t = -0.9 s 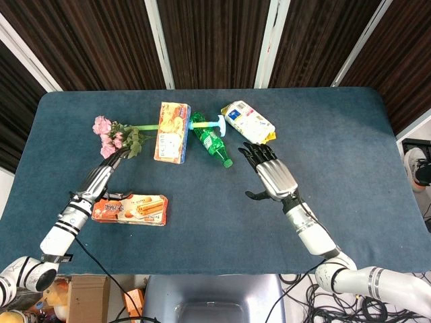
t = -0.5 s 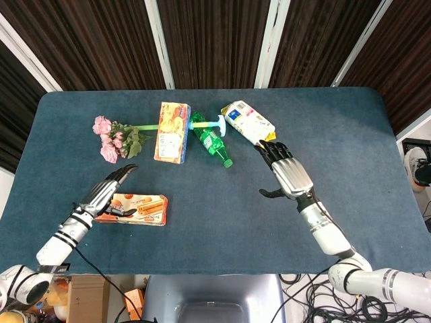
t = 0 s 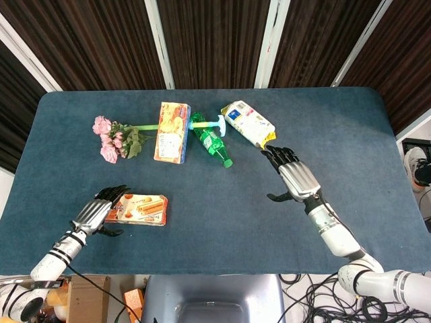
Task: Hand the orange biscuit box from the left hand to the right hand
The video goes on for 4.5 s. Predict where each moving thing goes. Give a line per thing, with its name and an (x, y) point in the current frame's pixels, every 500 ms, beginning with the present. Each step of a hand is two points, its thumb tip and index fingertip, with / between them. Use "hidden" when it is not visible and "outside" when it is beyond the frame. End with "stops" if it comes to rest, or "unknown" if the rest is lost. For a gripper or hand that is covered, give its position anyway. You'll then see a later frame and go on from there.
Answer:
orange biscuit box: (130, 209) (130, 209) (139, 200) (154, 192) (164, 189) (166, 192) (165, 194) (194, 176) (238, 188) (253, 198)
left robot hand: (123, 231)/(130, 188) (120, 227)/(125, 185) (128, 217)/(129, 182) (142, 208)/(141, 177) (152, 206)/(151, 174) (152, 210)/(153, 177) (150, 212)/(152, 178) (116, 210)/(117, 164) (70, 207)/(67, 163) (73, 207)/(69, 164)
right robot hand: (267, 195)/(261, 151) (271, 198)/(264, 155) (261, 201)/(253, 157) (238, 205)/(227, 159) (206, 209)/(193, 164) (192, 209)/(178, 166) (187, 208)/(178, 174) (219, 192)/(218, 157) (257, 203)/(256, 174) (272, 213)/(269, 184)

